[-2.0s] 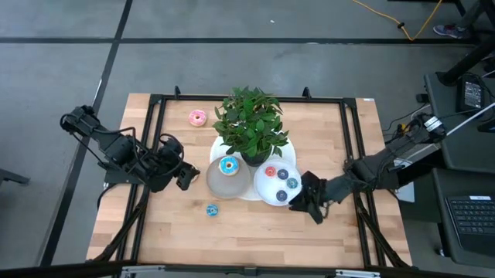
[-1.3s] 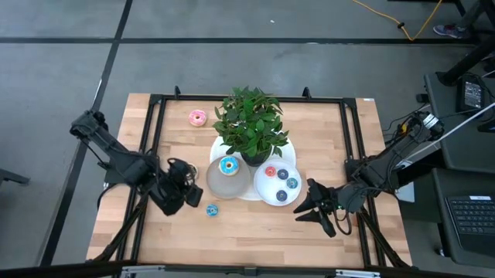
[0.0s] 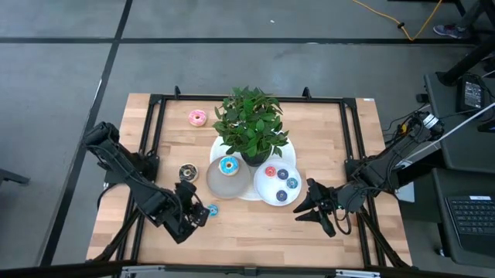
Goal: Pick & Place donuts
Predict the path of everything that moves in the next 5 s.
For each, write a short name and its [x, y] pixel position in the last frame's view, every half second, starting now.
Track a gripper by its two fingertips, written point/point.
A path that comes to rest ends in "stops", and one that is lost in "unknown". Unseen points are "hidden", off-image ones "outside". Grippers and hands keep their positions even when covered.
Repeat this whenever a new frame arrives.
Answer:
small blue donut: [212, 210] hidden hidden hidden hidden hidden hidden hidden [203, 222] [216, 224] hidden
robot's left gripper: [194, 204]/[203, 209] [198, 200]/[207, 205] [205, 205]/[213, 210] [203, 205]/[211, 209] [206, 206]/[214, 211] [208, 207]/[213, 210] [209, 210]/[211, 211] [209, 213]/[210, 214] [203, 220]/[203, 221] [210, 220]/[211, 221] [238, 223]/[238, 224]

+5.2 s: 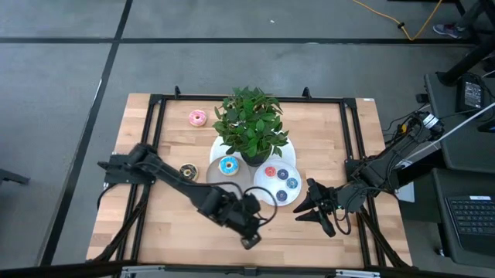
robot's left gripper: [251, 223]/[252, 224] [262, 219]/[262, 220] [262, 219]/[262, 220] [263, 216]/[263, 216] [258, 208]/[258, 208] stops
robot's right gripper: [296, 219]/[294, 213] [296, 219]/[294, 213] [296, 219]/[294, 213] [293, 218]/[293, 213] [289, 213]/[289, 208] [280, 207]/[282, 200] [267, 206]/[274, 201] [260, 213]/[267, 208] [259, 215]/[266, 209] stops

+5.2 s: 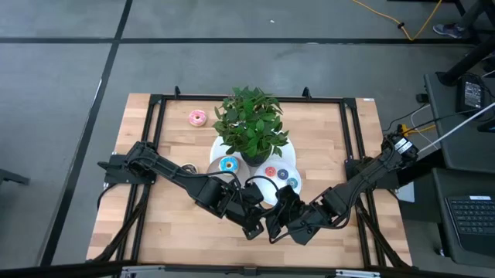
small blue donut: hidden [258, 213] [261, 210] [264, 202] hidden hidden hidden [268, 193] [267, 186] [267, 178] [266, 183]
robot's left gripper: [256, 209]/[257, 211] [254, 209]/[256, 212] [246, 199]/[249, 203] [242, 200]/[244, 204] [239, 206]/[242, 210] stops
robot's right gripper: [261, 213]/[263, 212] [262, 212]/[262, 212] [264, 211]/[264, 211] [268, 203]/[268, 203] [273, 191]/[273, 191] [273, 190]/[273, 190] [271, 192]/[271, 192] [271, 191]/[271, 191] [271, 184]/[271, 184] [271, 178]/[271, 178] [271, 182]/[271, 182]

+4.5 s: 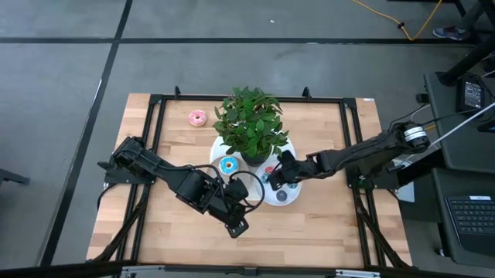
small blue donut: [267, 178] [266, 183] [266, 186] stops
robot's right gripper: [271, 178]/[271, 178] [271, 182]/[271, 182] [270, 186]/[271, 185] [269, 190]/[271, 189] [270, 189]/[274, 186] [270, 182]/[275, 177] [267, 181]/[270, 170] [271, 179]/[274, 168] [285, 160]/[287, 149] [300, 130]/[307, 121] [318, 114]/[328, 108]

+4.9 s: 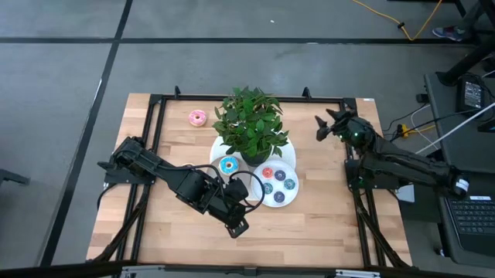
robot's left gripper: [239, 207]/[242, 212] [239, 207]/[242, 212] [239, 207]/[242, 212] [239, 207]/[242, 212] [239, 207]/[242, 212] [239, 207]/[242, 212] [239, 207]/[242, 212] [238, 210]/[241, 214] [227, 197]/[234, 206] [215, 179]/[223, 191] [192, 153]/[201, 163]
robot's right gripper: [315, 116]/[325, 110] [323, 111]/[334, 107] [326, 113]/[337, 109] stops

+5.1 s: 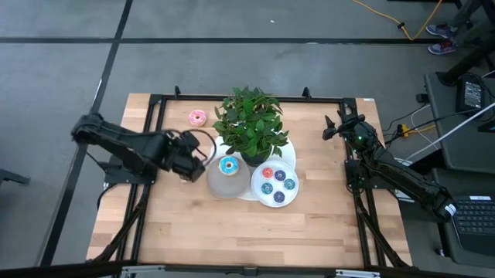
pink frosted donut: [197, 118] [197, 118] [197, 118] [197, 118] [197, 118] [197, 118] [197, 118] [197, 118] [194, 119] [189, 126] [186, 130]
robot's left gripper: [189, 149]/[198, 159] [186, 127]/[196, 137] [191, 117]/[200, 126] [197, 118]/[206, 125] [200, 117]/[208, 124] [201, 119]/[207, 124] [202, 121]/[204, 123] [201, 124]/[201, 124] [194, 120]/[195, 120] [189, 126]/[189, 126] [186, 139]/[186, 139]

